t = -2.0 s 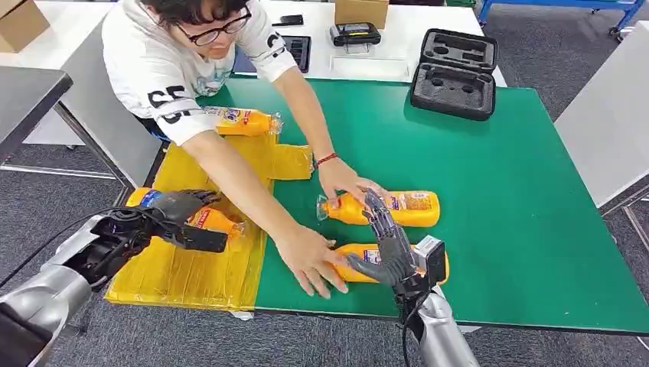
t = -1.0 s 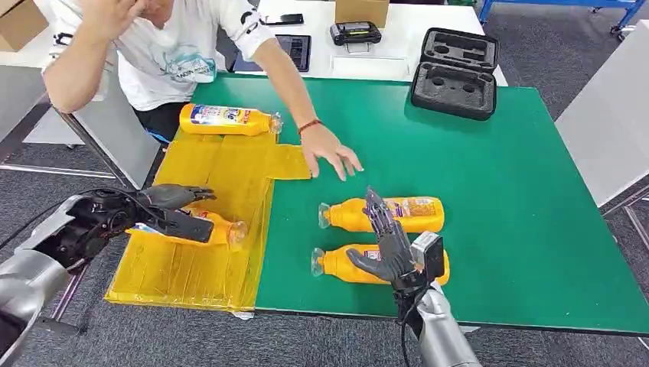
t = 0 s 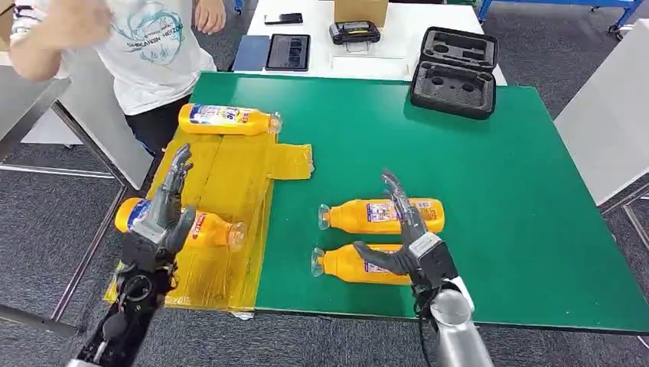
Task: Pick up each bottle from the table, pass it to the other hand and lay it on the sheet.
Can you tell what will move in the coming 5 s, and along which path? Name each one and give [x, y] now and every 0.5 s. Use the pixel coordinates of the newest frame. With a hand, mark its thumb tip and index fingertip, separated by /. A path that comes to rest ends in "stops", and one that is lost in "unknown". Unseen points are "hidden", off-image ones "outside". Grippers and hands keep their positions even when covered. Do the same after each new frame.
orange detergent bottle: [177, 224] [198, 176] [208, 153] [211, 146] [214, 140] stops
orange detergent bottle: [383, 264] [383, 264] [383, 264] [383, 264] [383, 264] [383, 264] [385, 264] [393, 267] [402, 271] [405, 266] [406, 272]
left robot hand: [191, 210]/[190, 150] [191, 225]/[138, 178] [196, 231]/[122, 188] [202, 230]/[130, 186] [209, 230]/[138, 185] [212, 230]/[141, 186] [211, 232]/[140, 187] [211, 234]/[140, 188] [211, 236]/[141, 190] [212, 239]/[143, 193] [210, 240]/[141, 195]
right robot hand: [356, 244]/[385, 172] [397, 262]/[411, 192] [411, 269]/[418, 201] [406, 271]/[410, 204] [398, 271]/[399, 205] [381, 266]/[379, 203] [380, 271]/[375, 208] [393, 281]/[388, 217] [406, 292]/[401, 227] [412, 268]/[408, 204] [402, 240]/[396, 177]
human hand on the left: [103, 12]/[110, 25] [164, 99]/[163, 117] [195, 108]/[193, 127] [209, 66]/[208, 83] [219, 25]/[221, 41] [218, 26]/[225, 43] [221, 30]/[226, 44] stops
human hand on the right: [197, 24]/[205, 30] [196, 37]/[203, 43] [200, 47]/[206, 53] [207, 55]/[214, 63] [213, 62]/[220, 71] [217, 64]/[224, 74] stops

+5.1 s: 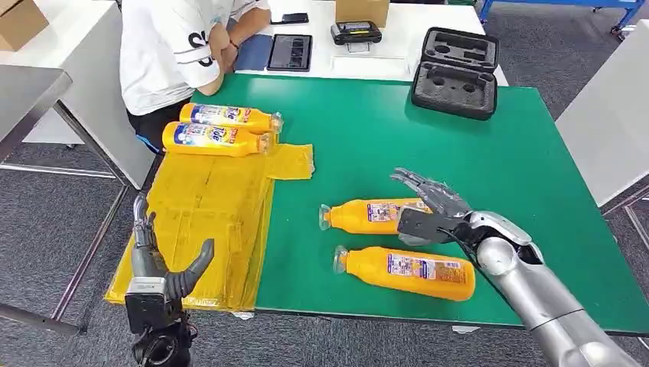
right robot hand: [399, 235]/[392, 171] [406, 272]/[400, 200] [410, 301]/[400, 226] [408, 333]/[396, 247] [411, 333]/[415, 247] [425, 320]/[434, 248] [431, 310]/[439, 246] [424, 301]/[432, 236] [420, 294]/[425, 232] [420, 288]/[418, 238] [425, 290]/[419, 246]

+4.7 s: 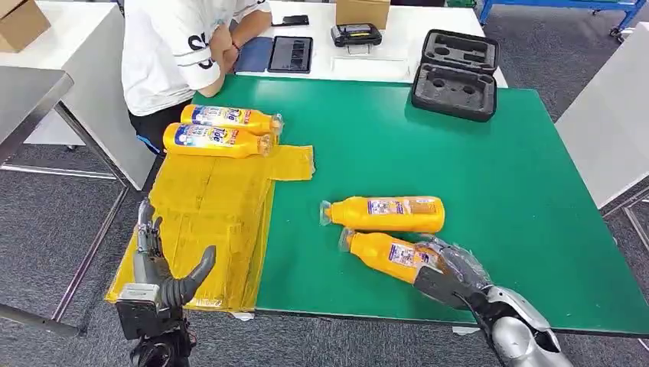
orange detergent bottle: [408, 264] [412, 272] [418, 266] [421, 261] [424, 257] [426, 254] [420, 253] [388, 231] [349, 209] [312, 213] [279, 236]
left robot hand: [212, 246]/[146, 200] [213, 244]/[148, 198] [211, 244]/[147, 198] [210, 244]/[147, 199] [211, 245]/[148, 200] [211, 245]/[148, 201] [211, 248]/[149, 202] [220, 258]/[175, 203] [236, 269]/[213, 205] [268, 280]/[260, 214] [273, 279]/[264, 221]
right robot hand: [420, 286]/[416, 240] [429, 292]/[421, 249] [433, 283]/[425, 245] [434, 275]/[427, 239] [444, 286]/[437, 234] [449, 293]/[441, 237] [443, 291]/[436, 239] [401, 274]/[410, 220] [353, 258]/[378, 202] [320, 265]/[342, 209] [296, 286]/[310, 226]
human hand on the left: [224, 29]/[230, 45] [224, 30]/[230, 46] [224, 30]/[230, 46] [224, 30]/[230, 46] [224, 30]/[230, 46] [224, 30]/[230, 46] [224, 30]/[230, 45] [222, 32]/[227, 46] [215, 36]/[219, 47] [191, 39]/[200, 50] [182, 41]/[195, 49]
human hand on the right: [221, 65]/[225, 75] [221, 66]/[225, 76] [221, 66]/[225, 76] [221, 66]/[225, 76] [221, 66]/[225, 76] [221, 66]/[225, 76] [221, 65]/[225, 75] [219, 64]/[223, 75] [213, 62]/[217, 73] [186, 56]/[192, 70] [148, 47]/[156, 69]

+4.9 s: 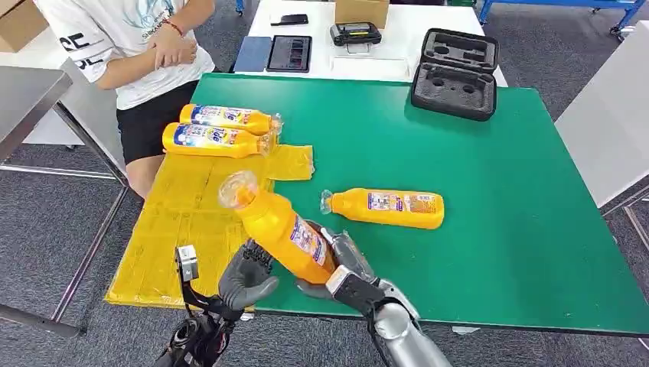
orange detergent bottle: [283, 233] [266, 246] [258, 253] [258, 257] [259, 260] [251, 264] [253, 269] [252, 265] [229, 244] [170, 168] [169, 181]
left robot hand: [276, 280]/[264, 223] [262, 277]/[264, 215] [260, 276]/[264, 213] [265, 278]/[265, 214] [271, 278]/[267, 210] [261, 276]/[268, 219] [264, 284]/[261, 237] [264, 283]/[259, 234] [251, 260]/[237, 215] [196, 186]/[156, 144] [183, 203]/[186, 160]
right robot hand: [299, 284]/[314, 224] [284, 297]/[295, 236] [278, 304]/[287, 243] [278, 307]/[287, 248] [279, 310]/[287, 252] [273, 311]/[280, 253] [274, 316]/[280, 258] [272, 305]/[274, 237] [294, 283]/[283, 226] [323, 260]/[300, 203] [363, 239]/[337, 174]
human hand on the left: [182, 41]/[195, 49] [182, 43]/[196, 50] [182, 48]/[196, 55] [182, 56]/[196, 62] [186, 56]/[200, 63] [188, 55]/[201, 63] [195, 54]/[202, 64] [193, 55]/[200, 66] stops
human hand on the right: [149, 46]/[156, 68] [145, 52]/[153, 74] [143, 58]/[150, 80] [140, 63]/[146, 86] [144, 63]/[149, 86] [143, 59]/[147, 80] [184, 1]/[191, 4] outside outside [88, 11]/[75, 3] [224, 40]/[228, 45]

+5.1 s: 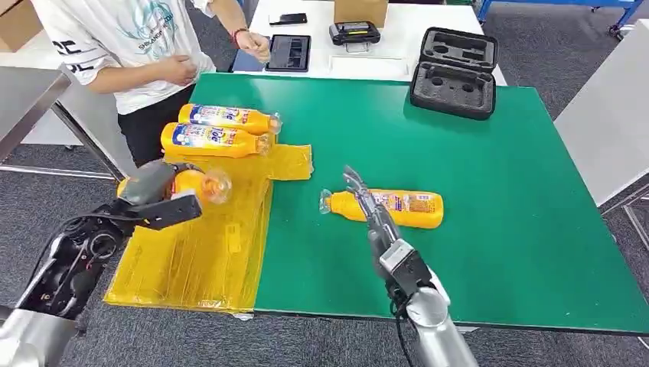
orange detergent bottle: [172, 189] [175, 210] [180, 209] [179, 211] [178, 212] [179, 217] [178, 222] stops
left robot hand: [182, 211]/[199, 168] [194, 231]/[204, 193] [199, 232]/[211, 196] [201, 236]/[211, 201] [202, 238]/[217, 200] [202, 242]/[220, 200] [205, 230]/[224, 191] [210, 206]/[224, 169] [200, 194]/[186, 138] [188, 214]/[137, 160] [195, 215]/[128, 164]
right robot hand: [371, 235]/[346, 168] [388, 243]/[364, 172] [388, 248]/[364, 176] [383, 250]/[361, 181] [379, 246]/[357, 181] [377, 243]/[355, 180] [379, 242]/[358, 181] [383, 239]/[370, 180] [385, 231]/[404, 172] [389, 217]/[413, 158] [383, 218]/[391, 162]
human hand on the left: [190, 57]/[197, 67] [187, 58]/[194, 68] [192, 61]/[199, 72] [195, 63]/[201, 73] [195, 63]/[201, 73] [196, 62]/[201, 72] [196, 61]/[201, 71] [197, 62]/[201, 71] [197, 62]/[200, 72] [189, 64]/[195, 75] [166, 79]/[166, 91]
human hand on the right: [258, 47]/[267, 56] [284, 72]/[297, 79] [286, 76]/[308, 79] [286, 77]/[308, 80] [286, 77]/[309, 80] [285, 77]/[308, 81] [253, 58]/[269, 63] [224, 31]/[233, 33] [280, 20]/[293, 11] [286, 23]/[301, 14] [274, 21]/[289, 13]

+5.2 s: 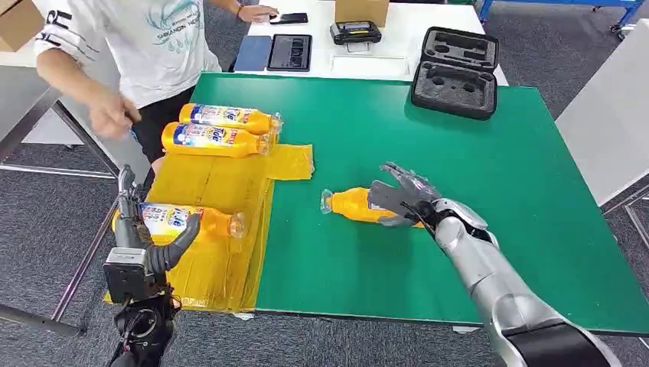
orange detergent bottle: [176, 222] [186, 211] [204, 174] [204, 171] stops
orange detergent bottle: [383, 208] [383, 208] [384, 208] [385, 205] [386, 202] [387, 201] [372, 184] [350, 179] [316, 190] [278, 211] [249, 238]
left robot hand: [195, 216]/[127, 166] [193, 218]/[124, 169] [194, 219]/[127, 173] [196, 218]/[131, 173] [198, 217]/[135, 172] [201, 216]/[140, 171] [200, 220]/[141, 176] [210, 232]/[166, 182] [238, 253]/[225, 193] [264, 260]/[250, 203] [266, 260]/[270, 192]
right robot hand: [379, 219]/[384, 164] [386, 221]/[391, 167] [396, 220]/[403, 167] [402, 225]/[409, 177] [408, 230]/[415, 188] [412, 233]/[420, 194] [396, 222]/[408, 182] [374, 222]/[389, 179] [342, 237]/[358, 189] [308, 256]/[320, 205] [284, 281]/[296, 229]
human hand on the left: [139, 117]/[126, 132] [161, 168]/[156, 188] [180, 152]/[184, 170] [172, 149]/[171, 172] [165, 147]/[158, 174] [161, 145]/[150, 176] [156, 148]/[149, 180] [153, 149]/[150, 182] stops

